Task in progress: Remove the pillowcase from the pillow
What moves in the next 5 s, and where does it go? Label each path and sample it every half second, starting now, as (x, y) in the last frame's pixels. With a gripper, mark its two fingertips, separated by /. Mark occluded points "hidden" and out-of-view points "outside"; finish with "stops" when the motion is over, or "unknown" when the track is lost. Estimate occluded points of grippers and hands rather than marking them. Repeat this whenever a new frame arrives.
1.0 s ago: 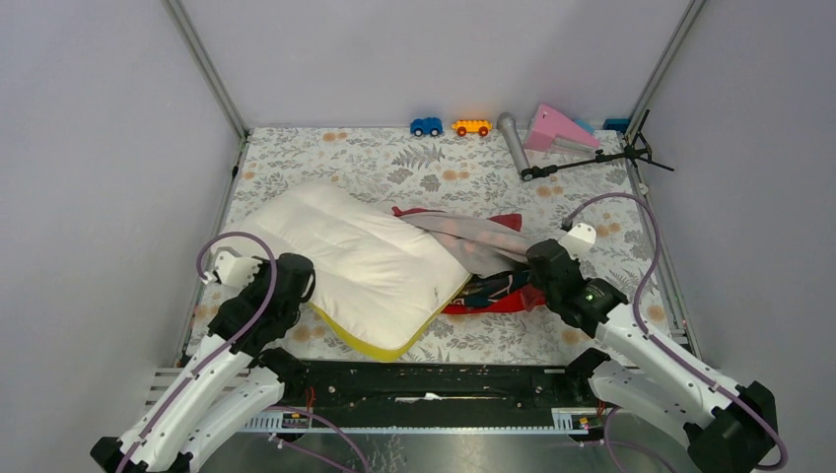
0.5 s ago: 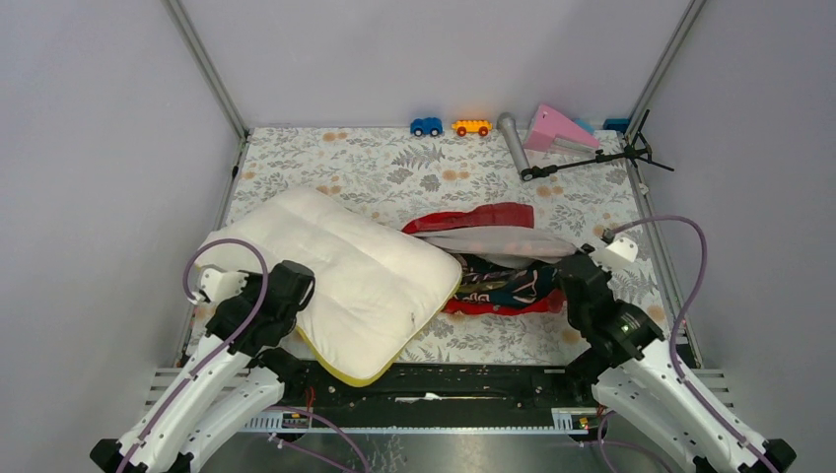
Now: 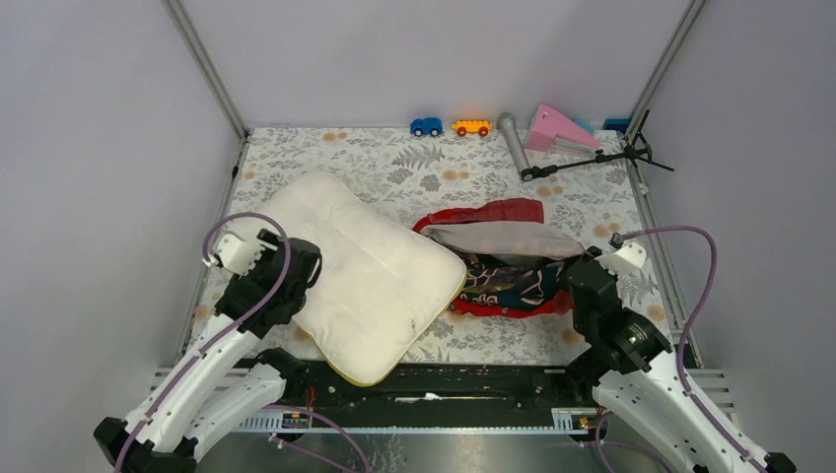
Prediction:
white pillow with yellow edge: (347, 276) (341, 273) (341, 273) (341, 273) (297, 260) (295, 241) (305, 205) (328, 205) stops
red patterned pillowcase: (499, 259) (491, 261) (491, 263) (491, 264) (490, 259) (491, 257) (481, 256) (481, 256) (478, 252) stops
robot's left gripper: (271, 270)/(288, 244) (307, 231)/(343, 211) (394, 247)/(434, 259) (411, 272)/(443, 287) (372, 254)/(373, 254) (358, 224)/(358, 224) (360, 158)/(361, 158) (357, 150)/(391, 134) (330, 196)/(364, 181) (320, 214)/(354, 200) (335, 237)/(367, 227)
robot's right gripper: (569, 257)/(574, 260) (544, 258)/(549, 260) (536, 260)/(541, 261) (536, 260)/(541, 262) (555, 256)/(560, 258) (553, 251)/(558, 254) (509, 235)/(514, 236) (503, 233)/(508, 234) (487, 193)/(492, 194) (477, 173)/(515, 179) (485, 221)/(523, 225)

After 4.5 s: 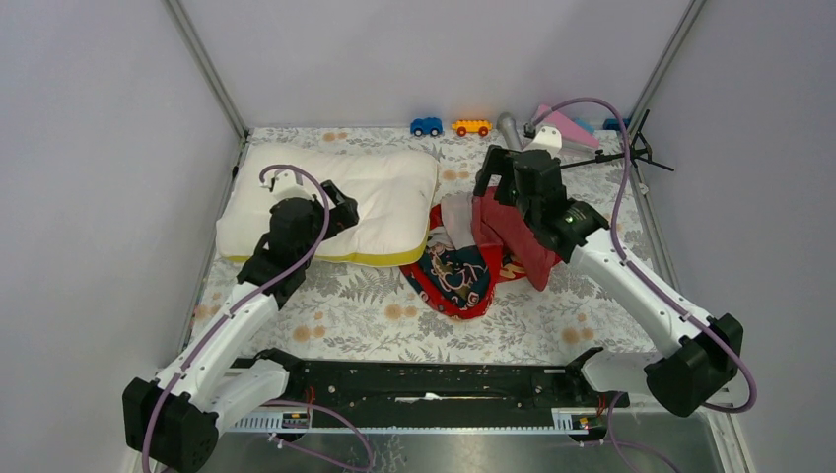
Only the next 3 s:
robot's left gripper: (320, 215)/(354, 201) (336, 239)/(369, 229) (314, 220)/(350, 212) (281, 220)/(317, 211) (283, 223)/(320, 215) (288, 223)/(323, 217) (290, 223)/(325, 218)
robot's right gripper: (478, 174)/(517, 181) (486, 224)/(524, 227) (561, 214)/(591, 233) (556, 221)/(590, 230) (542, 230)/(576, 232) stops

